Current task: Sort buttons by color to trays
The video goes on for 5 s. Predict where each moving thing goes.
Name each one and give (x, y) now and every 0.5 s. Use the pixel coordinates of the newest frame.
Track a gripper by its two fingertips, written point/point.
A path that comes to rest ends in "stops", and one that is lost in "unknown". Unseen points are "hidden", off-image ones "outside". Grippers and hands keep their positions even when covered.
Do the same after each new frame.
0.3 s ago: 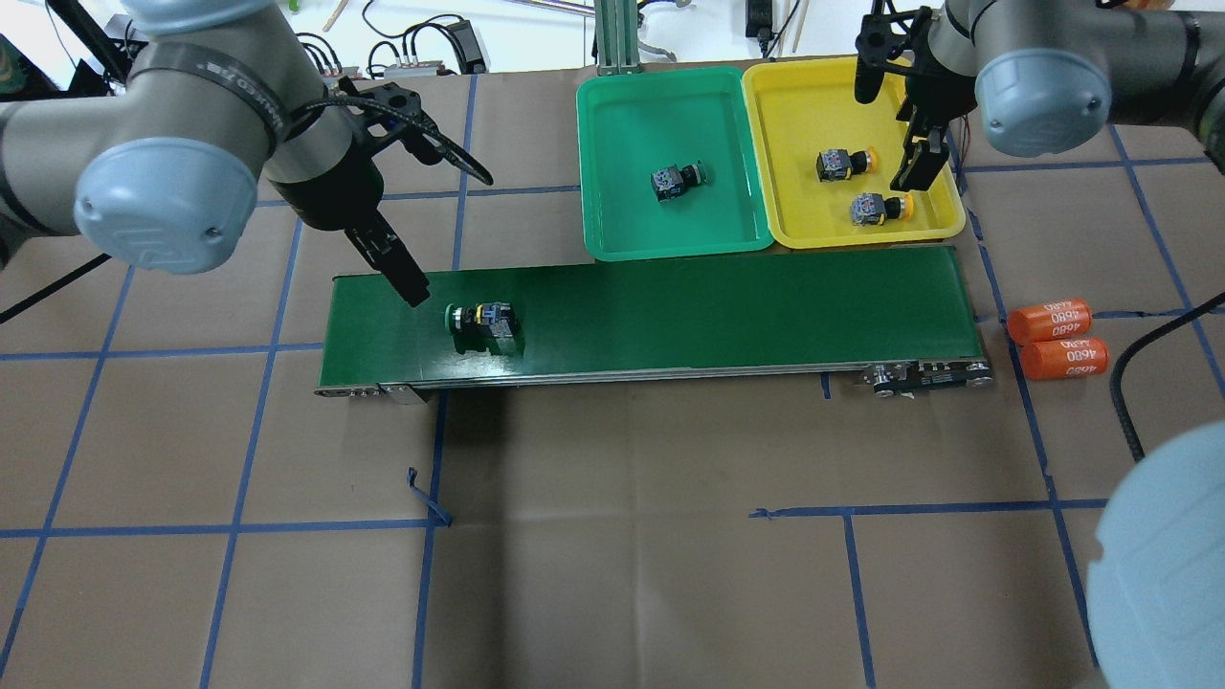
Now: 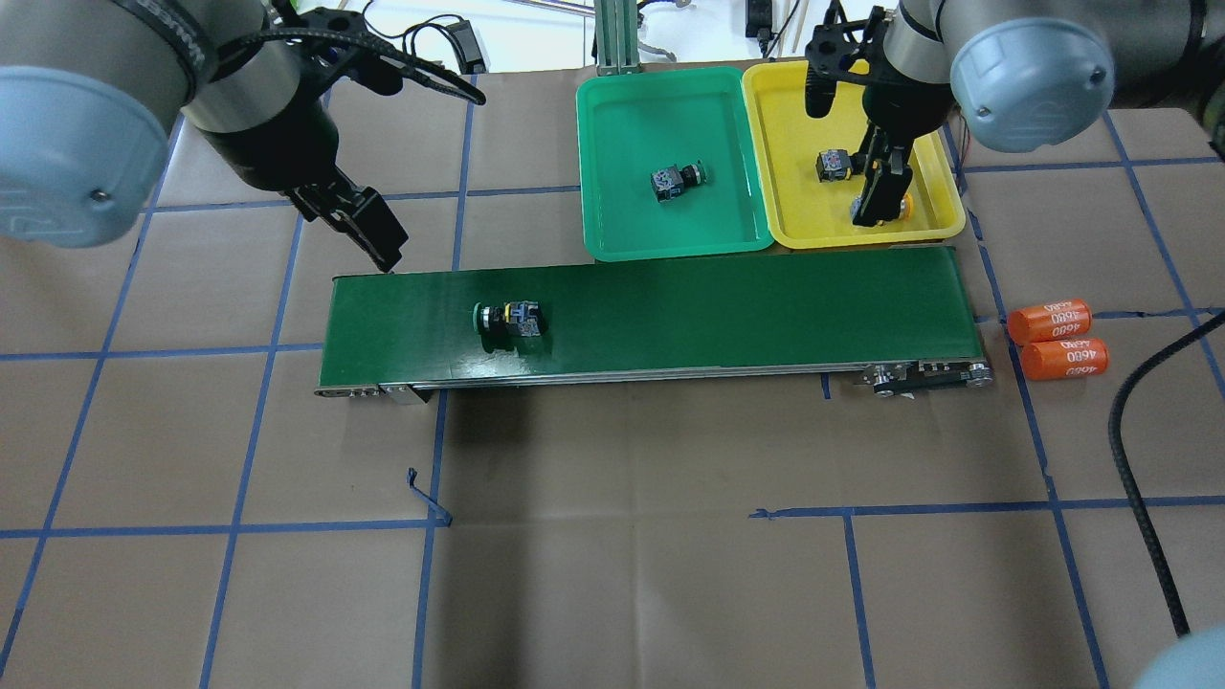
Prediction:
green-capped push button: (507, 320) (546, 318) (584, 315) (622, 315) (662, 315) (702, 306) (739, 291) (757, 230) (730, 178) (694, 188) (689, 203)
robot's left gripper: (323, 220)/(393, 264) (255, 207)/(353, 216) (259, 209)/(357, 207) (262, 212)/(360, 210) (253, 219)/(351, 216) (251, 219)/(350, 216) (240, 220)/(339, 214) stops
robot's right gripper: (863, 220)/(869, 155) (797, 270)/(787, 201) (755, 296)/(740, 228) (648, 338)/(643, 272) (670, 370)/(662, 306) (715, 349)/(708, 294) (746, 316)/(743, 291) (775, 242)/(772, 217) (737, 168)/(735, 145) (698, 191)/(695, 161) (726, 164)/(732, 99)

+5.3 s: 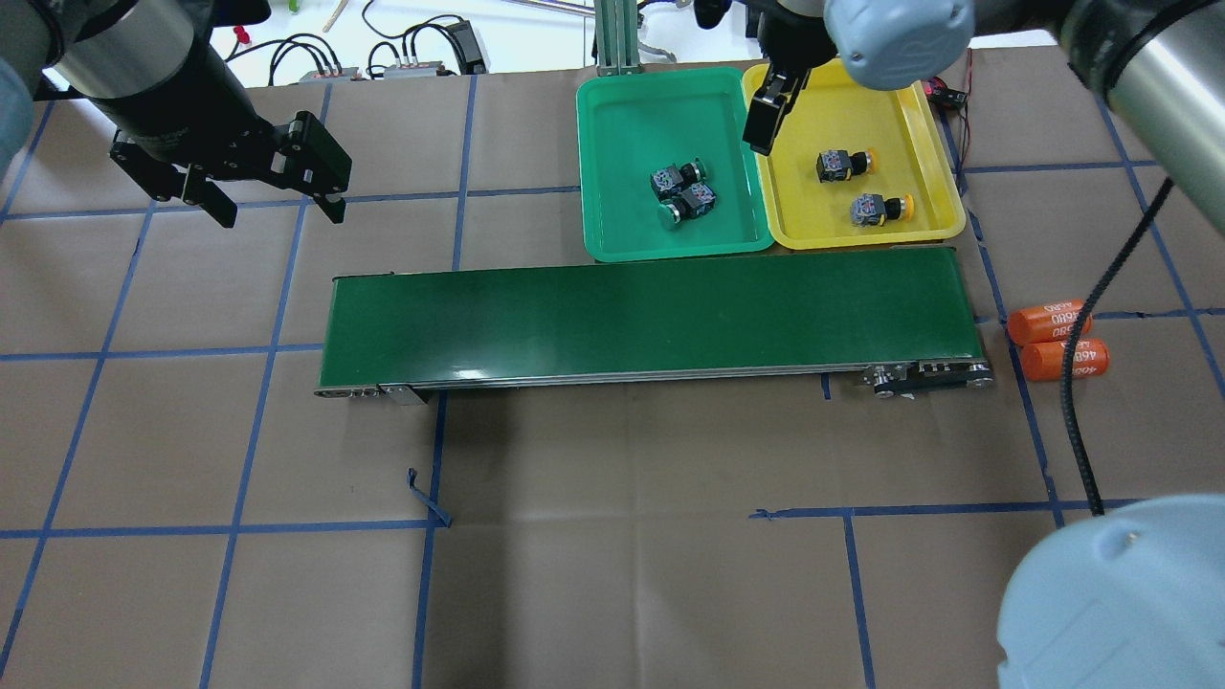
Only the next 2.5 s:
robot's right gripper: (761, 148)/(796, 87) (810, 173)/(896, 143) (842, 216)/(953, 205) (888, 194)/(998, 197) (872, 167)/(978, 170) (850, 179)/(954, 178)

